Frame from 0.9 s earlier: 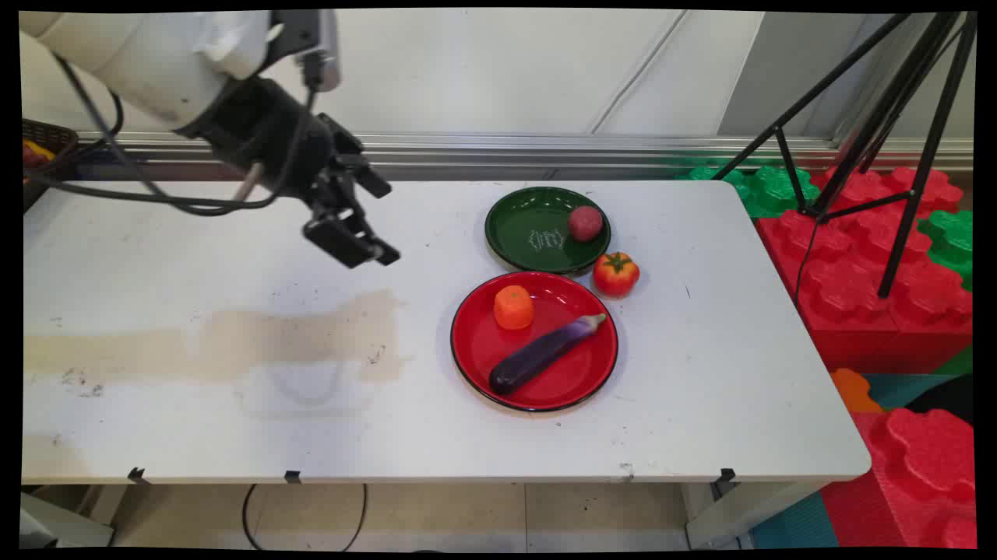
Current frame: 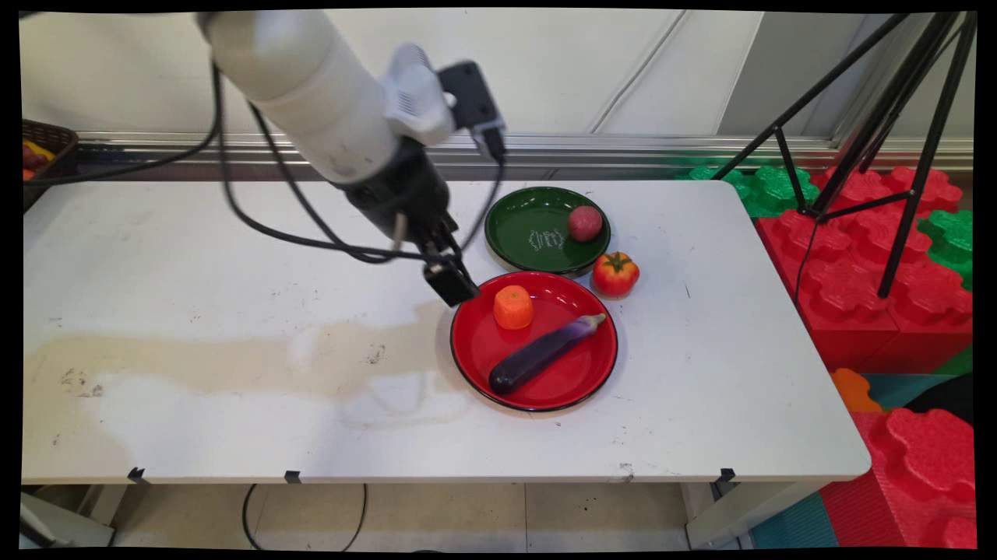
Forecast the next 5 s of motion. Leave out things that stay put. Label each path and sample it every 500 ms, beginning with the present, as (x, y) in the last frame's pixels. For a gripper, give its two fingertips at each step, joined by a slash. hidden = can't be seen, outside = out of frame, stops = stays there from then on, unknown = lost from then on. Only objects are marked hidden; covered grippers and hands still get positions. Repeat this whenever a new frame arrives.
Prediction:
purple eggplant: (544, 353) (544, 353) (544, 353) (544, 353) (544, 353) (545, 343) (538, 321) (491, 283) (436, 247) (407, 233) (394, 230)
black robot gripper: (470, 299)/(458, 249) (499, 327)/(484, 275) (527, 354)/(506, 301) (553, 379)/(525, 328) (552, 372)/(535, 342) (554, 359)/(539, 333) (549, 336)/(534, 310) (490, 295)/(482, 270) (432, 261)/(428, 236) (401, 245)/(399, 222) (389, 243)/(389, 219)

